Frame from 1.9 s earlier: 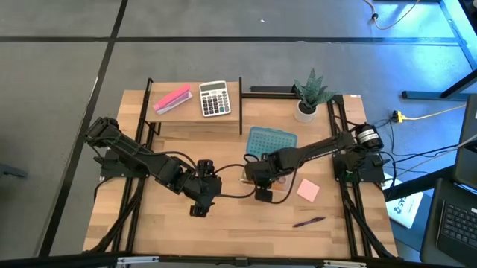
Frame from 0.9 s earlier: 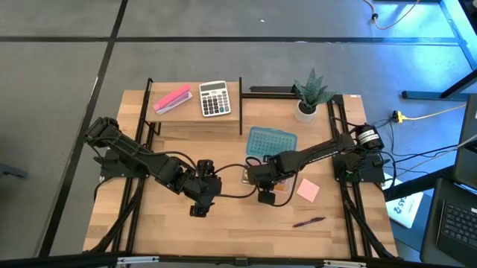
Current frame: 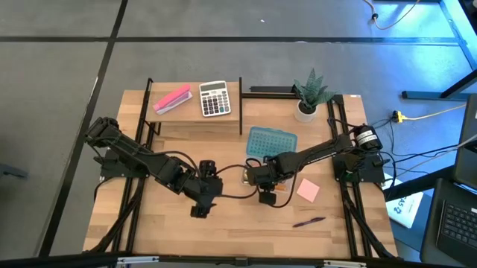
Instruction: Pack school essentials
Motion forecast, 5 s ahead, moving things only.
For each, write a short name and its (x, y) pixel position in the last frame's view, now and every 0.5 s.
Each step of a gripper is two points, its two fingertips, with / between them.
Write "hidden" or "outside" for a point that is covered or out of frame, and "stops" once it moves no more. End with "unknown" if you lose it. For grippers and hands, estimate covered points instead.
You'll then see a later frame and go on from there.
robot's left gripper: (219, 181)/(216, 204) (223, 176)/(221, 199) (223, 177)/(221, 199) (223, 177)/(221, 199) (223, 177)/(221, 199) (229, 175)/(226, 198) (240, 165)/(237, 188) (246, 163)/(241, 185) (247, 156)/(244, 177) stops
robot's right gripper: (263, 185)/(263, 183) (263, 185)/(263, 183) (264, 186)/(264, 182) (268, 192)/(268, 185) (283, 192)/(284, 184) (301, 185)/(304, 178) (309, 200)/(310, 192) (311, 196)/(314, 190) (310, 193)/(313, 187) (310, 193)/(313, 187) (308, 189)/(311, 182)

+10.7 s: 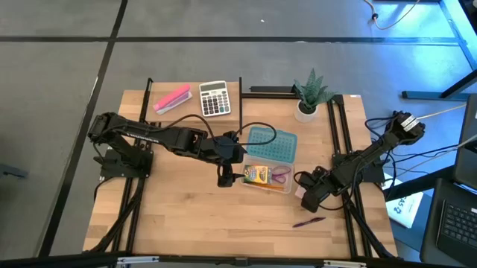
pink sticky note pad: (306, 191) (305, 190) (302, 188) (289, 178) (281, 176) (279, 179) stops
robot's right gripper: (302, 200)/(309, 184) (305, 199)/(312, 183) (302, 197)/(308, 179) (288, 187)/(292, 169) (280, 185)/(280, 167) (279, 188)/(279, 170) (278, 188)/(279, 170) (278, 190)/(278, 171) (283, 201)/(282, 182) (304, 227)/(297, 206) (311, 230)/(304, 210)

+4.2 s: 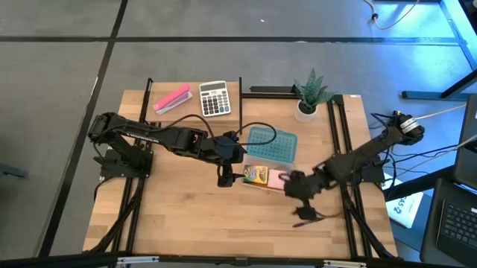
purple pen: (309, 222) (309, 222) (309, 222) (309, 222) (309, 222) (309, 222) hidden hidden hidden hidden (303, 213)
robot's left gripper: (247, 153)/(245, 175) (247, 154)/(245, 175) (247, 154)/(245, 175) (247, 154)/(245, 175) (245, 163)/(243, 185) (243, 176)/(239, 198) stops
robot's right gripper: (290, 212)/(287, 192) (308, 229)/(301, 208) (310, 230)/(304, 209) (307, 228)/(304, 207) (306, 225)/(303, 208) (305, 222)/(303, 208) (305, 221)/(303, 210) (304, 219)/(303, 213) stops

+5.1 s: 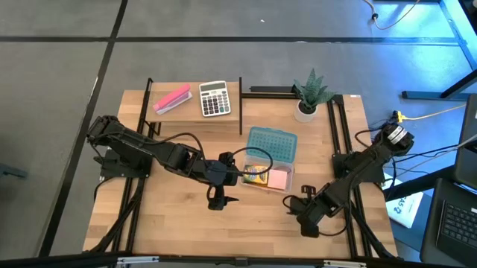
purple pen: (303, 213) (287, 197) (273, 185) (267, 183) (265, 186) stops
robot's left gripper: (242, 177)/(238, 200) (242, 177)/(238, 199) (243, 174)/(240, 197) (242, 173)/(239, 196) (242, 173)/(238, 196) (242, 173)/(238, 196) (242, 173)/(238, 196) (242, 173)/(238, 196) (242, 173)/(239, 196) (241, 171)/(240, 193) (241, 167)/(241, 189)
robot's right gripper: (300, 217)/(300, 215) (291, 206)/(291, 203) (276, 184)/(276, 182) (269, 185)/(269, 183) (268, 190)/(268, 187) (267, 189)/(268, 187) (268, 191)/(268, 185) (270, 188)/(271, 185) (279, 172)/(279, 172) (294, 154)/(294, 153) (293, 148)/(295, 143)

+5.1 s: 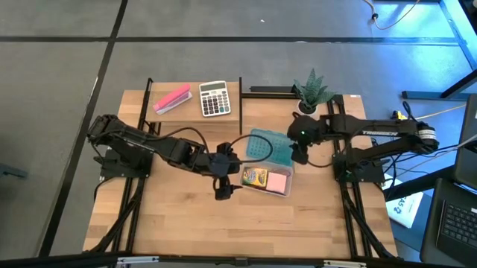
robot's left gripper: (242, 165)/(242, 187) (240, 158)/(243, 179) (231, 157)/(241, 172) (232, 165)/(245, 175) (232, 164)/(244, 173) (233, 164)/(246, 173) (235, 166)/(246, 172) (239, 164)/(248, 168) stops
robot's right gripper: (290, 147)/(292, 139) (292, 137)/(298, 131) (298, 139)/(305, 135) (297, 138)/(303, 134) (295, 137)/(301, 132) (294, 136)/(300, 132) (296, 139)/(303, 134) (298, 140)/(304, 135) (299, 140)/(305, 135) (301, 146)/(308, 142) (294, 144)/(300, 139)

